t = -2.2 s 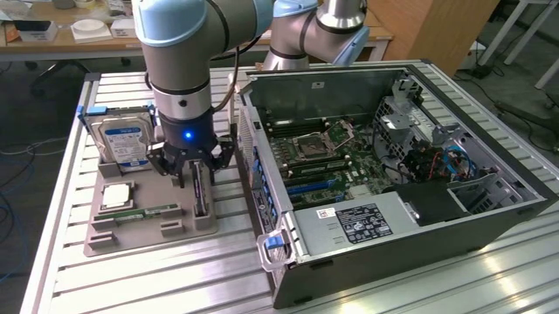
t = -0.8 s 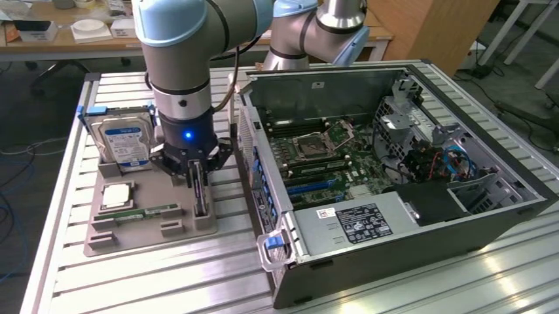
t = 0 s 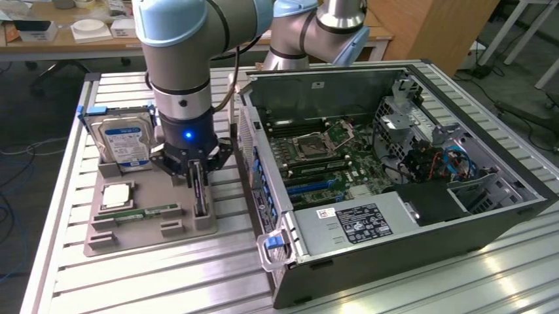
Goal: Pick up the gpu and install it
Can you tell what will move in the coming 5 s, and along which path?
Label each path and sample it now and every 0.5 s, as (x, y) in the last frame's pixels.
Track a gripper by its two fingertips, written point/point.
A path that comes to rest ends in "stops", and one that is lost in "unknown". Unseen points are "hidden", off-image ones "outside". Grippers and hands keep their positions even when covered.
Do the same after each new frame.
graphics card: (198, 183) (199, 183) (199, 183) (199, 183) (199, 182) (199, 180) (197, 174) (197, 167) (195, 158) (194, 148) (192, 136)
gripper: (206, 183)/(192, 185) (206, 183)/(192, 185) (204, 184)/(195, 185) (204, 184)/(195, 185) (204, 184)/(195, 185) (204, 182)/(194, 183) (203, 176)/(193, 177) (202, 169)/(192, 170) (201, 161)/(190, 162) (200, 152)/(189, 153) (198, 142)/(187, 143)

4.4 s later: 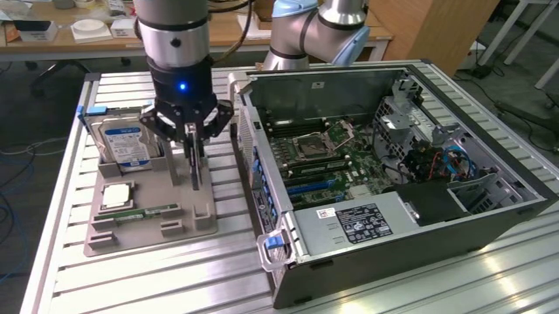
graphics card: (194, 151) (192, 138) (191, 126) (189, 114) (188, 106) (189, 101) (193, 99) (199, 98) (202, 92) (209, 90) (219, 89)
gripper: (200, 154)/(189, 155) (199, 144)/(188, 145) (197, 134)/(186, 135) (196, 124)/(184, 125) (195, 118)/(183, 119) (195, 113)/(182, 114) (198, 112)/(185, 113) (205, 110)/(193, 112) (206, 105)/(194, 106) (214, 102)/(202, 103) (223, 101)/(211, 102)

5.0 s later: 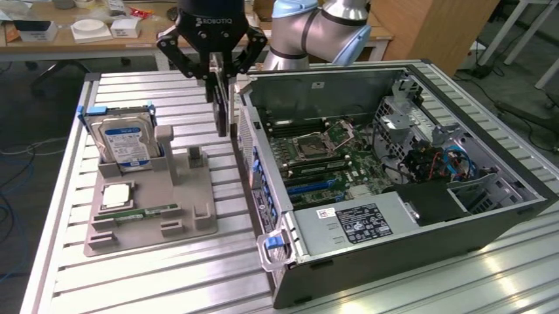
graphics card: (219, 89) (225, 89) (231, 89) (237, 89) (243, 89) (248, 89) (254, 89) (260, 90) (264, 90) (268, 91) (272, 91)
gripper: (223, 101)/(211, 102) (231, 100)/(219, 101) (237, 99)/(225, 100) (243, 99)/(231, 100) (246, 99)/(235, 100) (249, 101)/(238, 102) (255, 101)/(244, 102) (262, 100)/(250, 101) (266, 100)/(255, 101) (269, 100)/(258, 101) (273, 100)/(262, 102)

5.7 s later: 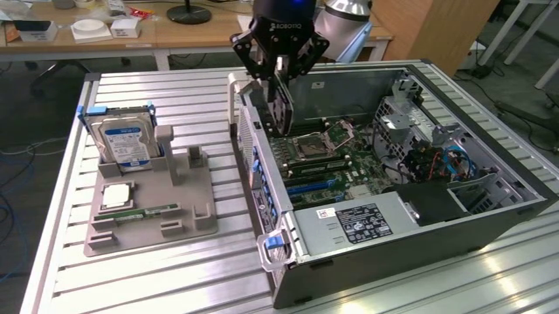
graphics card: (279, 92) (284, 91) (289, 91) (295, 90) (301, 90) (307, 90) (313, 90) (321, 89) (329, 89) (335, 88) (342, 88)
gripper: (279, 100)/(269, 101) (284, 100)/(273, 101) (287, 100)/(277, 101) (288, 100)/(278, 101) (291, 100)/(281, 101) (302, 99)/(291, 100) (312, 99)/(302, 100) (320, 98)/(310, 99) (327, 97)/(317, 98) (333, 96)/(324, 97) (340, 96)/(331, 97)

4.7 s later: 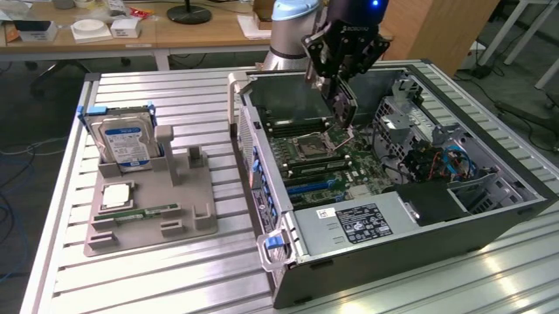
graphics card: (338, 88) (344, 88) stops
gripper: (336, 96)/(327, 97) (343, 95)/(333, 96) (349, 95)/(340, 96) stops

